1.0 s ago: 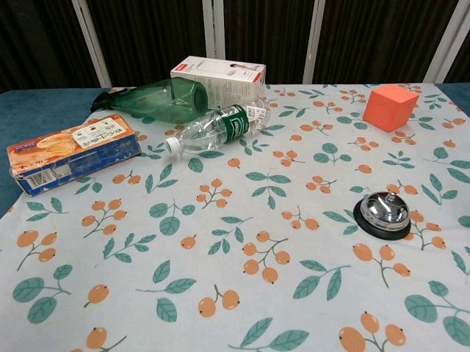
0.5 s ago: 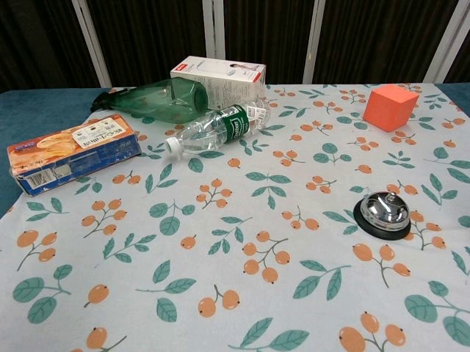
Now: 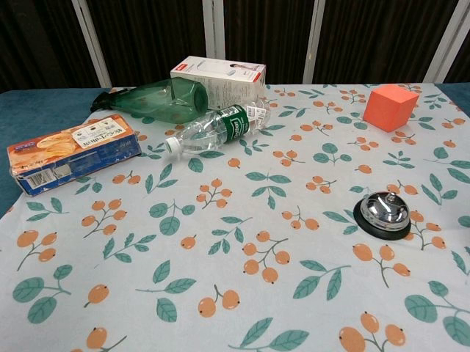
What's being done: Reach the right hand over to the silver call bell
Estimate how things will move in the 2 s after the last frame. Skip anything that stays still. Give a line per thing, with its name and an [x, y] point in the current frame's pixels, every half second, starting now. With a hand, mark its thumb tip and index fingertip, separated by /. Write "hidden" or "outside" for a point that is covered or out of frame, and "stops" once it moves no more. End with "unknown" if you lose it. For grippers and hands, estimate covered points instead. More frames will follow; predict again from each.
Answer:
five-fingered robot hand with orange fingertips: outside [469, 183]/[429, 149] [439, 205]/[387, 173] [429, 229]/[374, 194] [433, 203]/[380, 169]

